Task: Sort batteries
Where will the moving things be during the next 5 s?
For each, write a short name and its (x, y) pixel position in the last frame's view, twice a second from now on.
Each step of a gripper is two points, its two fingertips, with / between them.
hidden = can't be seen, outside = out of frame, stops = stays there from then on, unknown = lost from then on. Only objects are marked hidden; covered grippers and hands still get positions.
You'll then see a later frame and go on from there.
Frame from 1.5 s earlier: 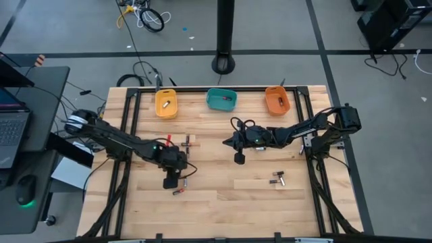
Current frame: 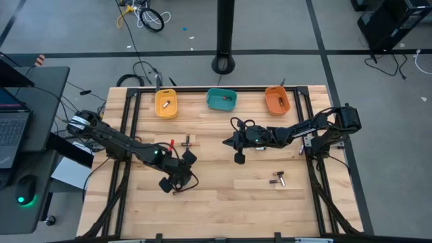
robot's left gripper: (191, 174)/(186, 180) (173, 187)/(174, 194) (170, 182)/(175, 187) (169, 176)/(174, 181) (170, 179)/(176, 183) (168, 180)/(172, 183) (159, 182)/(160, 183) (165, 142)/(166, 143) (167, 106)/(168, 107) stops

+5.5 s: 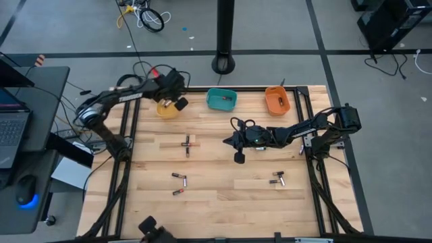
robot's left gripper: (176, 92)/(178, 93) (192, 102)/(192, 102) (197, 115)/(197, 115) stops
robot's right gripper: (223, 142)/(223, 142) (229, 143)/(229, 143) (263, 158)/(263, 156) (273, 174)/(274, 168) (274, 176)/(274, 169) (277, 176)/(277, 170) (276, 173)/(276, 170) (258, 144)/(258, 141) (269, 99)/(271, 98) (272, 102)/(274, 101) (273, 102)/(276, 101)

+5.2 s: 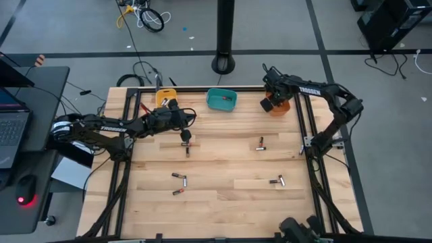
robot's right gripper: (274, 102)/(276, 100) (286, 119)/(286, 119) (295, 147)/(295, 147) (299, 150)/(299, 150) (301, 150)/(301, 150) (302, 150)/(302, 150) (303, 148)/(303, 147) (304, 148)/(304, 148) (305, 148)/(305, 148) (295, 141)/(295, 141) (283, 140)/(281, 136)

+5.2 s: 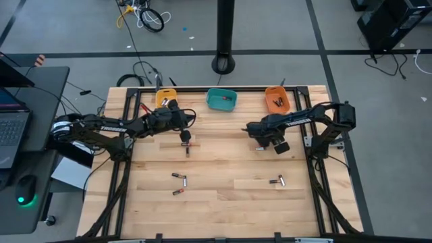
robot's left gripper: (196, 116)/(196, 117) (196, 117)/(196, 117) (196, 117)/(196, 117) (196, 117)/(196, 117) (196, 117)/(196, 117) (197, 116)/(197, 117) (208, 124)/(208, 125) (215, 128)/(213, 136) (224, 128)/(222, 137) (228, 133)/(226, 138) (226, 133)/(226, 136)
robot's right gripper: (277, 138)/(274, 133) (279, 139)/(278, 134) (269, 141)/(274, 138) (264, 142)/(268, 139) (267, 141)/(271, 139) (268, 136)/(270, 134) (238, 129)/(239, 127) (223, 134)/(224, 131) (223, 136)/(223, 133) stops

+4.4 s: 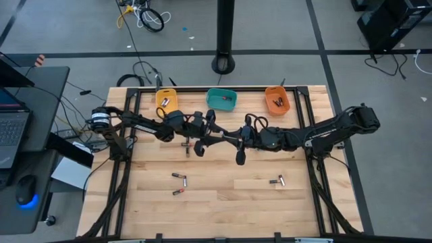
black and silver battery: (222, 134) (222, 133) hidden hidden hidden hidden hidden hidden hidden (170, 105) (170, 105)
robot's left gripper: (228, 132)/(226, 139) (227, 134)/(226, 137) (220, 122)/(220, 124) (195, 101)/(196, 103) (171, 101)/(173, 102) (168, 103)/(169, 104) (168, 103)/(170, 105) (169, 99)/(171, 101) (182, 106)/(182, 106) (181, 137)/(181, 139) (182, 140)/(182, 147)
robot's right gripper: (223, 137)/(223, 134) (222, 137)/(223, 134) (230, 126)/(234, 120) (237, 123)/(241, 117) (238, 124)/(242, 118) stops

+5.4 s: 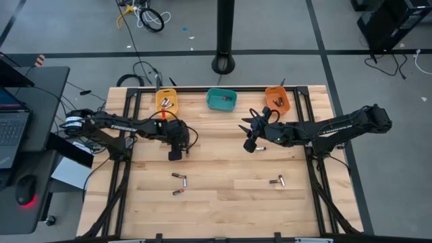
red-tipped black battery: hidden hidden hidden hidden hidden hidden (208, 132) (208, 131) (207, 130) (208, 129) (211, 117)
robot's left gripper: (185, 140)/(185, 147) (184, 139)/(184, 146) (184, 142)/(184, 147) (184, 144)/(184, 146) (185, 143)/(184, 145) (187, 140)/(187, 142) (208, 135)/(208, 137) (209, 131)/(209, 133) (209, 129)/(209, 131) (209, 128)/(209, 130) (211, 117)/(211, 119)
robot's right gripper: (239, 126)/(242, 120) (239, 126)/(242, 120) (239, 126)/(242, 120) (239, 126)/(242, 120) (239, 126)/(242, 120) (239, 126)/(242, 120) (222, 136)/(224, 130) (212, 133)/(214, 126) (210, 131)/(211, 126) (210, 128)/(210, 127) (217, 124)/(219, 117)

